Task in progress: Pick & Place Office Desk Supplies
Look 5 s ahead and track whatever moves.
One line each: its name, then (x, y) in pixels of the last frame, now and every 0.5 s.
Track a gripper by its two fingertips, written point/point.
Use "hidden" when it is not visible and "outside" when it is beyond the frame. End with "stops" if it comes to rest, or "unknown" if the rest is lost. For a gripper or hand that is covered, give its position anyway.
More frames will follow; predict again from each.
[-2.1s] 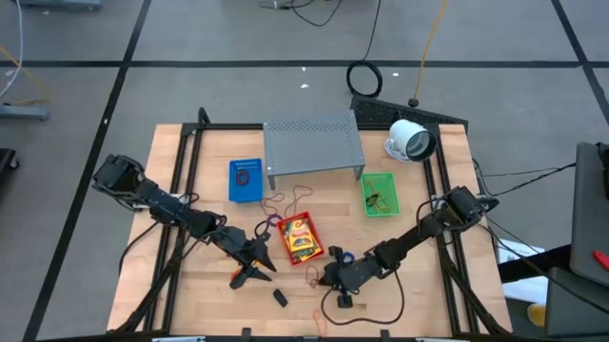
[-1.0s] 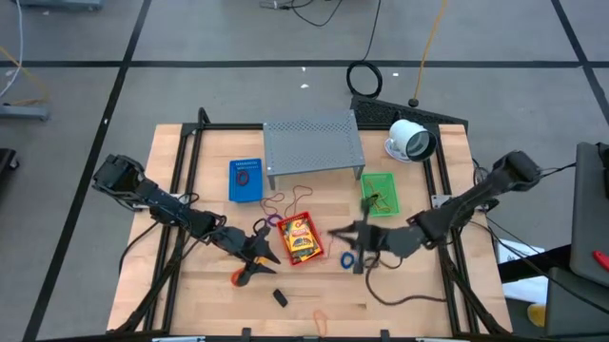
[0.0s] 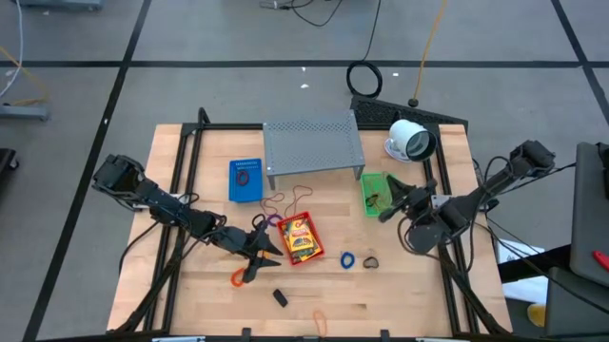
robot's right gripper: (388, 175)/(388, 175) (387, 176)/(390, 174) (373, 188)/(381, 180) (363, 262)/(357, 250) (355, 266)/(351, 255) (360, 268)/(358, 259) (369, 261)/(370, 253) (363, 258)/(363, 249) (349, 257)/(350, 248) stops

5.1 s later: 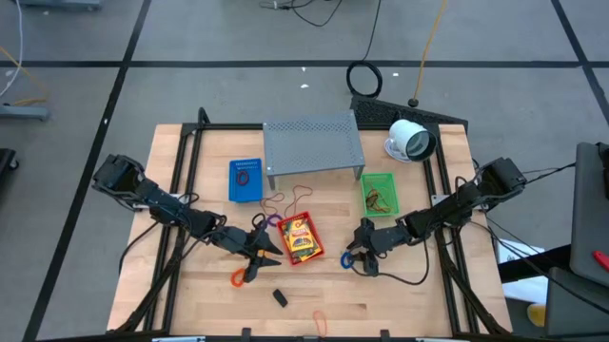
blue hair tie: (347, 259) (346, 260) (343, 258) (338, 251) (347, 219) (348, 226) (340, 231) (331, 237) (325, 242) (327, 242) (326, 236)
robot's left gripper: (283, 255)/(281, 265) (283, 255)/(281, 265) (283, 255)/(281, 265) (283, 255)/(281, 265) (283, 255)/(281, 265) (285, 255)/(283, 265) (300, 236)/(299, 246) (309, 233)/(308, 243) (324, 237)/(323, 245) (326, 240)/(325, 249) (324, 246)/(323, 255)
robot's right gripper: (346, 257)/(346, 249) (348, 256)/(347, 247) (342, 253)/(342, 248) (336, 246)/(336, 246) (347, 213)/(347, 213) (351, 215)/(351, 215) (337, 225)/(337, 225) (325, 228)/(325, 228) (319, 233)/(319, 233) (319, 233)/(319, 233) (321, 220)/(321, 220)

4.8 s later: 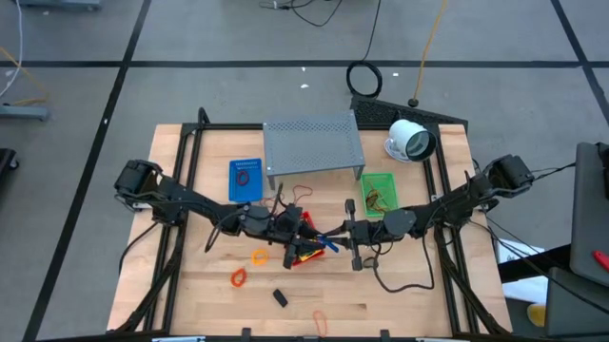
blue hair tie: (327, 243) (325, 226) (326, 234) (327, 237) (327, 238) stops
robot's right gripper: (319, 231)/(319, 231) (325, 213)/(326, 213) (325, 227)/(325, 227) (326, 231)/(326, 231) (326, 231)/(326, 231) (326, 231)/(326, 231) (326, 231)/(326, 231) (326, 232)/(326, 232) (325, 231)/(325, 231) (325, 231)/(325, 231) (326, 235)/(325, 226)

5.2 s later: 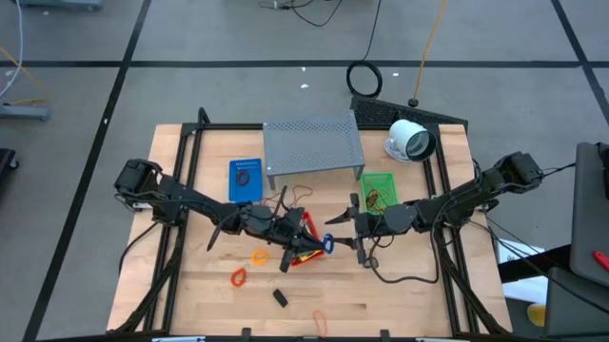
blue hair tie: (328, 243) (328, 241) (322, 228) (291, 207) (247, 184) stops
robot's left gripper: (324, 247)/(324, 247) (323, 245)/(323, 245) (321, 232)/(321, 232) (293, 209)/(293, 209) (252, 183)/(252, 183) (237, 178)/(238, 178) (238, 186)/(239, 187) (244, 182)/(251, 189) (262, 181)/(268, 192) (268, 206)/(270, 218) (265, 216)/(266, 228)
robot's right gripper: (326, 237)/(325, 223) (326, 239)/(325, 224) (326, 239)/(325, 224) (326, 239)/(325, 224) (326, 239)/(325, 224) (326, 237)/(325, 222) (326, 237)/(325, 222) (326, 237)/(325, 222) (326, 238)/(325, 223) (326, 235)/(324, 221) (321, 223)/(321, 209)

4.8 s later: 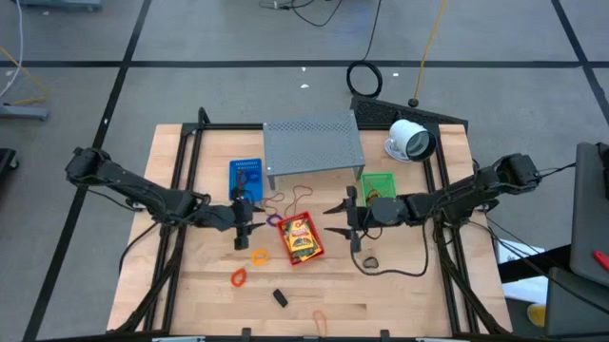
purple hair tie: (274, 219) (274, 219) (274, 219) (274, 219) (275, 218) (275, 218) (269, 214) (269, 209) (251, 186) (242, 176) (240, 175)
robot's left gripper: (265, 212)/(266, 224) (267, 218)/(268, 229) (273, 222)/(273, 233) (272, 220)/(273, 231) (274, 220)/(274, 221) (277, 223)/(277, 223) (271, 217)/(271, 218) (270, 213)/(270, 214) (252, 188)/(252, 188) (242, 171)/(243, 172) (235, 164)/(243, 172)
robot's right gripper: (324, 227)/(323, 213) (320, 223)/(320, 210) (320, 223)/(320, 210) (320, 223)/(320, 209) (320, 223)/(320, 209) (320, 223)/(320, 209) (320, 223)/(320, 209) (318, 221)/(318, 207) (317, 218)/(317, 204) (317, 205)/(319, 192) (322, 190)/(325, 179)

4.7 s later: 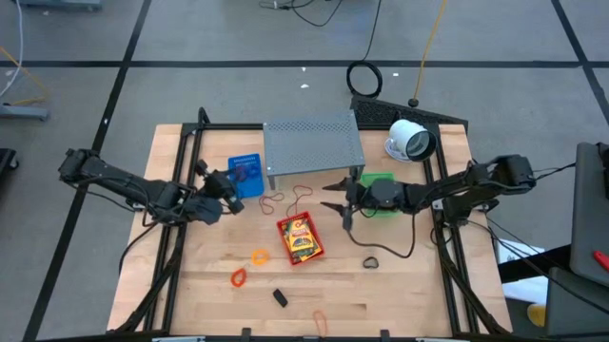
robot's left gripper: (238, 168)/(242, 173) (244, 178)/(251, 187) (266, 218)/(265, 230) (289, 214)/(288, 228) (273, 218)/(272, 233) (269, 201)/(270, 216) stops
robot's right gripper: (320, 200)/(322, 187) (322, 203)/(323, 191) (321, 227)/(321, 213) (317, 231)/(317, 217) (342, 238)/(344, 224) (360, 269)/(361, 256) (369, 261)/(372, 249) (372, 258)/(375, 246) (371, 261)/(375, 250) (372, 256)/(372, 255) (351, 252)/(351, 252)

